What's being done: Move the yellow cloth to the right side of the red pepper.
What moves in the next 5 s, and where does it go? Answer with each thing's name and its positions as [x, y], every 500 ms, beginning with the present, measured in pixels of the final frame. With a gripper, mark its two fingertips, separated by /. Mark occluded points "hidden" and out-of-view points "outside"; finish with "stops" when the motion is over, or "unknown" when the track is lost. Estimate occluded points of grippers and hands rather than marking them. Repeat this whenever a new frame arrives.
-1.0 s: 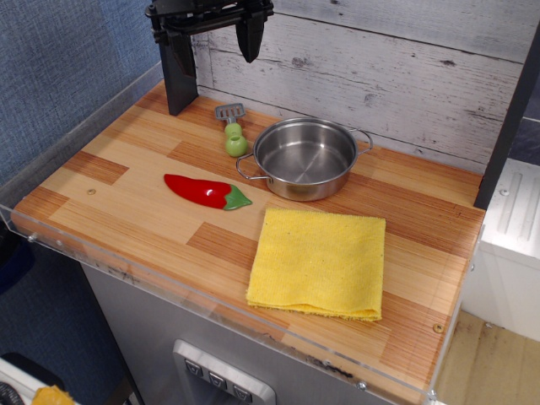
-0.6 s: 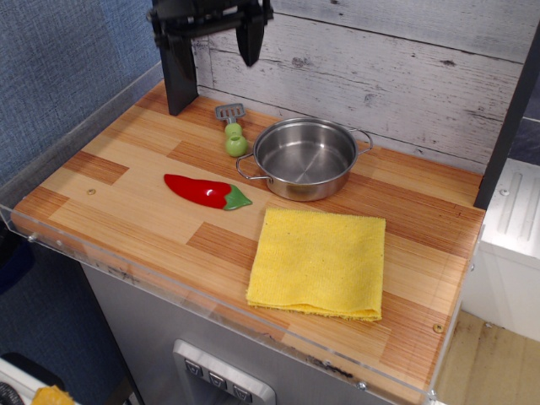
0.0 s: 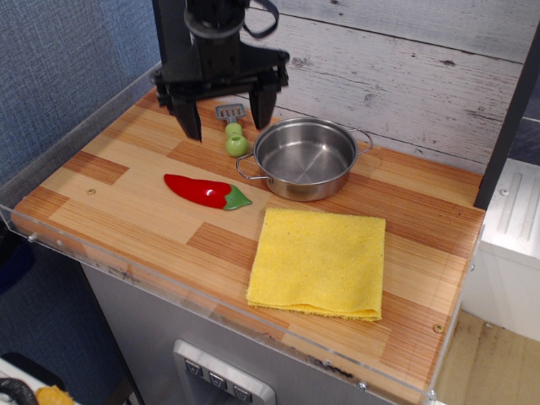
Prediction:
yellow cloth: [318, 263] [318, 263] [318, 263] [318, 264] [317, 261] [286, 240] [238, 213] [199, 192] [180, 174] [178, 184] [177, 191]
red pepper: [208, 192] [208, 192] [208, 192] [208, 192] [208, 192] [187, 190] [154, 186] [112, 178] [93, 175] [90, 177] [88, 177]
steel pot: [305, 158] [305, 158] [305, 158] [305, 158] [305, 158] [302, 151] [299, 140] [295, 139] stops
green-handled spatula: [233, 130] hidden [233, 130] [233, 130] [233, 130] hidden hidden [233, 129] [211, 116] hidden hidden
black gripper: [196, 140]/[262, 128] [214, 200]/[284, 192] [247, 249]/[319, 250] [273, 269]/[343, 273] [282, 274]/[350, 279] [253, 257]/[317, 259] [206, 234]/[266, 232] [169, 213]/[228, 207] [154, 194]/[209, 186] [152, 183]/[212, 174] [151, 176]/[213, 167]

